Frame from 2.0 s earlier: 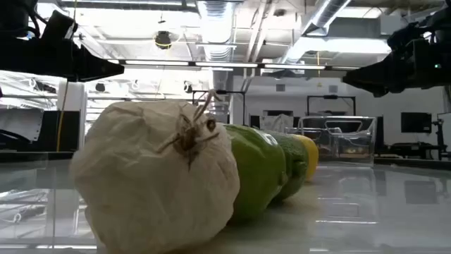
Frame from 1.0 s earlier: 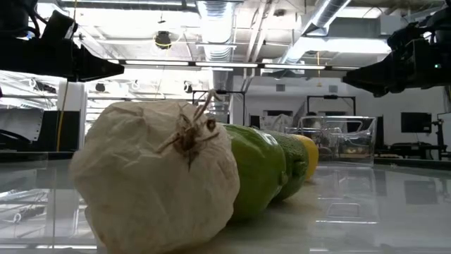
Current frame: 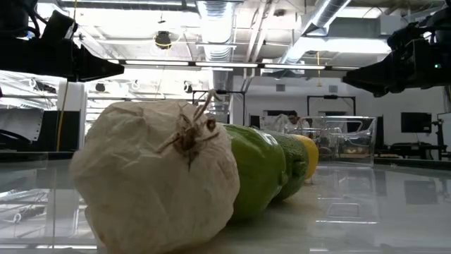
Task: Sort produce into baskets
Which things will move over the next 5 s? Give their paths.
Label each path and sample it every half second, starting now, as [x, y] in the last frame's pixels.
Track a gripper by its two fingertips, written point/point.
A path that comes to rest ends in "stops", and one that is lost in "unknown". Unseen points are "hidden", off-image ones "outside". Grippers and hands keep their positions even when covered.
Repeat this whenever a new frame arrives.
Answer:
robot's left gripper: [124, 72]/[124, 71] [124, 72]/[124, 71] [124, 72]/[124, 71] [124, 72]/[124, 71] [124, 72]/[124, 71] [124, 72]/[124, 71] [122, 37]/[120, 33] [122, 39]/[115, 30] [116, 68]/[120, 60] [142, 67]/[140, 57] [166, 69]/[157, 59]
robot's right gripper: [345, 77]/[341, 83] [345, 77]/[341, 83] [345, 77]/[341, 83] [345, 77]/[341, 83] [345, 77]/[341, 83] [345, 77]/[341, 83] [345, 77]/[341, 83] [344, 69]/[341, 76] [341, 72]/[341, 81] [344, 49]/[341, 61] [328, 59]/[327, 71]

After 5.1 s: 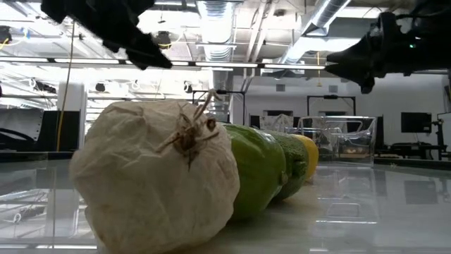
small red pepper: hidden hidden hidden hidden hidden hidden hidden [164, 102] [173, 72] [163, 99] hidden
robot's left gripper: [173, 66]/[163, 55] [194, 68]/[173, 51] [210, 110]/[168, 95] [200, 129]/[165, 135] [205, 114]/[175, 107] [194, 124]/[158, 116] [179, 138]/[141, 137] [184, 85]/[163, 83] [164, 61]/[170, 69] [158, 74]/[167, 85] [170, 77]/[171, 76]
robot's right gripper: [324, 58]/[323, 70] [309, 73]/[311, 87] [307, 66]/[308, 82] [309, 64]/[311, 80] stops

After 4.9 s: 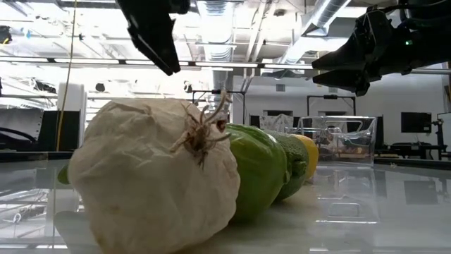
green cucumber: [180, 174] [180, 174] [180, 174] [180, 174] [180, 174] [180, 174] [180, 174] [180, 174] [180, 174] [180, 174] [192, 162]
green lime: [269, 167] [269, 167] [269, 167] [269, 167] [269, 167] [269, 167] [269, 167] [269, 167] [269, 167] [269, 167] [283, 166]
yellow lemon: [292, 159] [292, 159] [292, 159] [299, 158] [304, 158] stops
robot's left gripper: [171, 74]/[177, 72] [162, 136]/[129, 159] [186, 136]/[146, 162] [185, 151]/[164, 164] [167, 110]/[158, 115] [161, 57]/[160, 62] [157, 73]/[157, 84] [190, 42]/[173, 23] [189, 72]/[144, 47] [186, 162]/[108, 172] [185, 154]/[160, 162]

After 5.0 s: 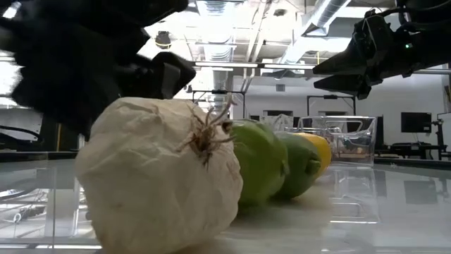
green cucumber: [192, 162] [185, 22] [159, 76] hidden hidden hidden hidden hidden hidden hidden hidden
green lime: [283, 166] [285, 164] [271, 165] [284, 165] [298, 165] [305, 165] stops
yellow lemon: [304, 158] [304, 158] [304, 158] [304, 158] [304, 158] [304, 158] [319, 157] [316, 131] [315, 94] [315, 70] hidden
yellow-orange fruit: hidden hidden hidden hidden [275, 156] [275, 156] [285, 150] hidden hidden hidden hidden
robot's left gripper: [185, 154]/[160, 162] [175, 23]/[175, 28] [151, 73]/[156, 79] [176, 36]/[183, 36] [176, 6]/outside outside outside outside outside outside outside
robot's right gripper: [312, 70]/[313, 86] [312, 70]/[313, 86] [312, 68]/[313, 84] [318, 44]/[312, 63] [295, 84]/[279, 89] [295, 122]/[279, 124] [310, 183]/[293, 168] [316, 171]/[306, 160] [293, 65]/[300, 61] [301, 87]/[312, 83] [288, 88]/[297, 91]

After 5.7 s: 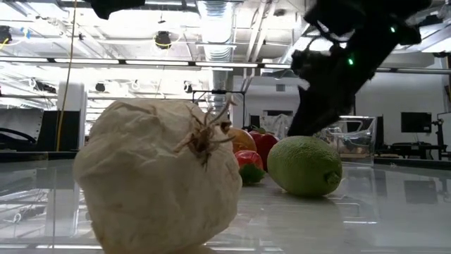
yellow-orange fruit: hidden [337, 155] [333, 123] [321, 75] hidden hidden hidden hidden hidden hidden hidden
red apple: [260, 150] [260, 150] [260, 150] [260, 150] [260, 150] [260, 150] [260, 150] [273, 127] [290, 129] [307, 140] [321, 148]
robot's right gripper: [287, 138]/[300, 140] [299, 164]/[308, 161] [295, 128]/[303, 128] [299, 83]/[309, 81] [293, 93]/[304, 94] [269, 98]/[277, 100] [252, 144]/[263, 140] [264, 151]/[271, 144] [305, 79]/[318, 73] [278, 79]/[291, 81] [219, 120]/[232, 118]

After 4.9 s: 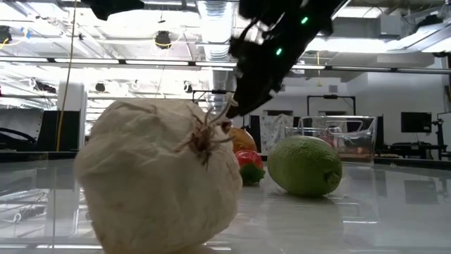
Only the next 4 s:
small red pepper: hidden hidden hidden hidden [266, 84] [285, 75] [205, 68] [168, 71] hidden
robot's left gripper: [144, 7]/outside [144, 7]/outside [144, 7]/outside [144, 6]/outside [144, 7]/outside [144, 7]/outside outside outside outside
robot's right gripper: [227, 116]/[240, 115] [214, 124]/[228, 126] [213, 132]/[227, 135] [211, 153]/[223, 153] [246, 102]/[257, 100] [278, 75]/[292, 78] [194, 68]/[209, 78] [154, 79]/[171, 89] [176, 77]/[191, 89]

